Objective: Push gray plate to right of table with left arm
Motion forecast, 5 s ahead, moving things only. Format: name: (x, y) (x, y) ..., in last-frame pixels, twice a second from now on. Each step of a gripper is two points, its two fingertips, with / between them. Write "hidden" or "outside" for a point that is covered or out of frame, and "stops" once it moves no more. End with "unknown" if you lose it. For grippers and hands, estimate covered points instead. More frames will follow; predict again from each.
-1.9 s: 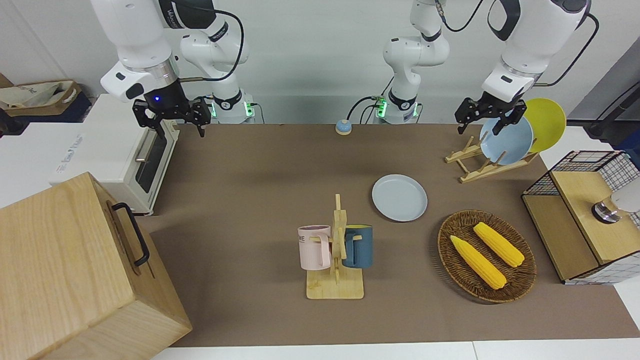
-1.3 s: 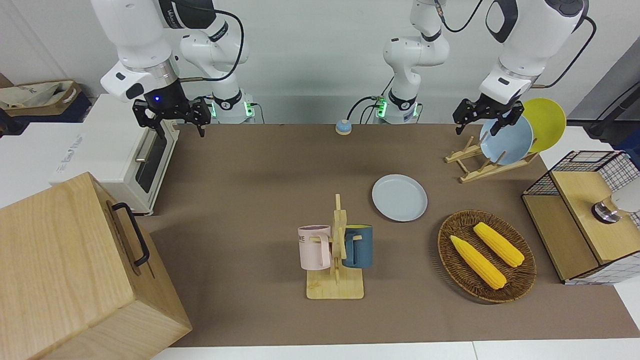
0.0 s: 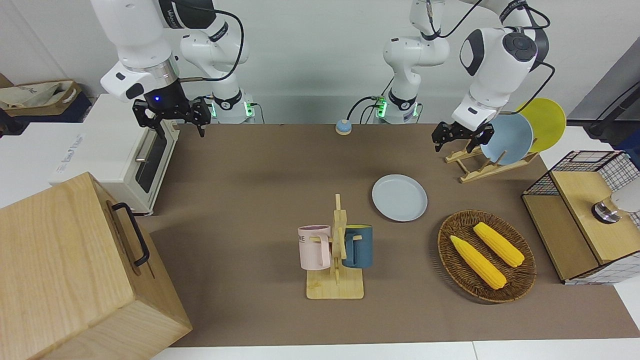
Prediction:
robot's left gripper: (437, 149)/(466, 150) (432, 159)/(460, 160) (427, 168)/(454, 169) (422, 176)/(448, 176) (418, 183)/(442, 183) (413, 186)/(437, 185) (411, 189)/(434, 188) (410, 191)/(432, 190) (416, 193)/(426, 192) (419, 193)/(420, 193) (418, 193)/(419, 193)

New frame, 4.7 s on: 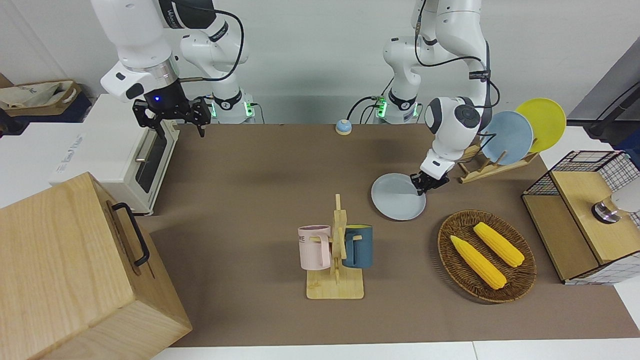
gray plate: (398, 196) (388, 194) (377, 193) (359, 190) (338, 187) (320, 184) (299, 181) (278, 179) (265, 179) stops
robot's left gripper: (419, 193)/(420, 193) (416, 193)/(416, 193) (401, 192)/(402, 192) (381, 189)/(381, 189) (362, 186)/(362, 186) (343, 182)/(344, 182) (320, 177)/(321, 177) (299, 177)/(300, 177) (287, 175)/(287, 175) (285, 176)/(288, 175) (274, 177)/(295, 175)

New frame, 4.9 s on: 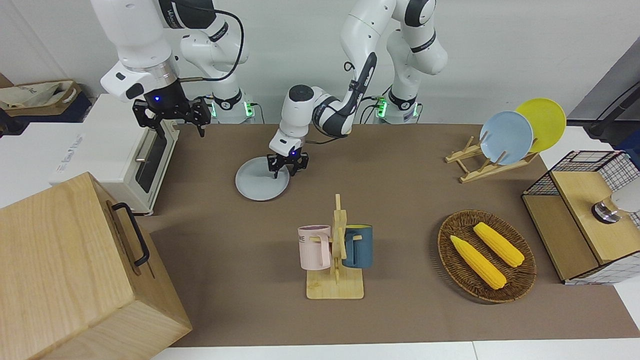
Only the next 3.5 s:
robot's left gripper: (276, 177)/(292, 175) (275, 176)/(298, 174) (289, 178)/(313, 176) (317, 176)/(342, 174) (352, 169)/(378, 169) (388, 160)/(415, 162) (418, 150)/(447, 151) (453, 139)/(483, 140)

